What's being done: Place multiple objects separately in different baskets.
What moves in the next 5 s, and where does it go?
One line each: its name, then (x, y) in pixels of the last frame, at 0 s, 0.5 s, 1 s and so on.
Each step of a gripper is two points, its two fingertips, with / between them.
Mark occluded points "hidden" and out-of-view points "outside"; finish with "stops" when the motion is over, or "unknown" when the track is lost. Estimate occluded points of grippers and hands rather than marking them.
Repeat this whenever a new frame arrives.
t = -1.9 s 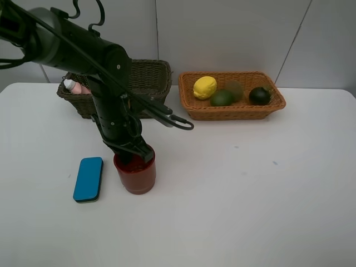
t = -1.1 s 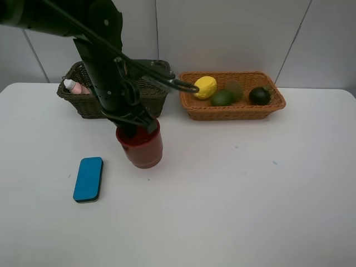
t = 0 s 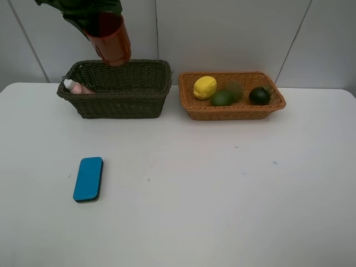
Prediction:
red plastic cup: (109, 39) (109, 65) (115, 82) (115, 83) (114, 85) (113, 86) (114, 86) (118, 83) stops
black robot gripper: (91, 38)/(96, 36) (91, 63)/(96, 61) (98, 79)/(103, 78) (98, 80)/(103, 79) (98, 83)/(104, 82) (87, 83)/(116, 81) (85, 79)/(116, 78) (69, 42)/(105, 44) (66, 37)/(107, 38) (58, 88)/(102, 85) (42, 157)/(89, 147)

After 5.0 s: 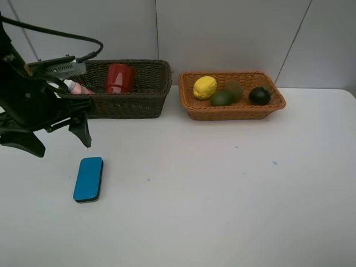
blue board eraser: (88, 180) (88, 180) (88, 180) (88, 180) (88, 180) (88, 180) (88, 180) (88, 180) (87, 180) (85, 180) (84, 162)
black robot gripper: (42, 157)/(89, 147) (47, 169)/(91, 158) (52, 186)/(95, 177) (58, 187)/(99, 179) (64, 188)/(103, 181) (64, 189)/(103, 182) (63, 191)/(103, 185) (63, 194)/(102, 188) (65, 194)/(100, 188) (67, 193)/(97, 189) (69, 175)/(96, 171)

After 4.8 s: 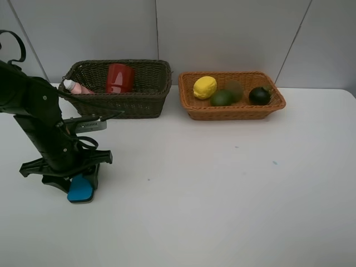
blue board eraser: (84, 181) (84, 123) (84, 42) (109, 43) (125, 66) (133, 78) (137, 83) (141, 90) (144, 95) stops
black robot gripper: (69, 192)/(96, 189) (68, 138)/(97, 133) (67, 58)/(98, 55) (94, 53)/(120, 53) (112, 73)/(135, 74) (121, 83)/(142, 84) (122, 84)/(145, 85) (120, 87)/(146, 87) (117, 86)/(145, 86) (98, 59)/(132, 59) (58, 4)/(103, 5)

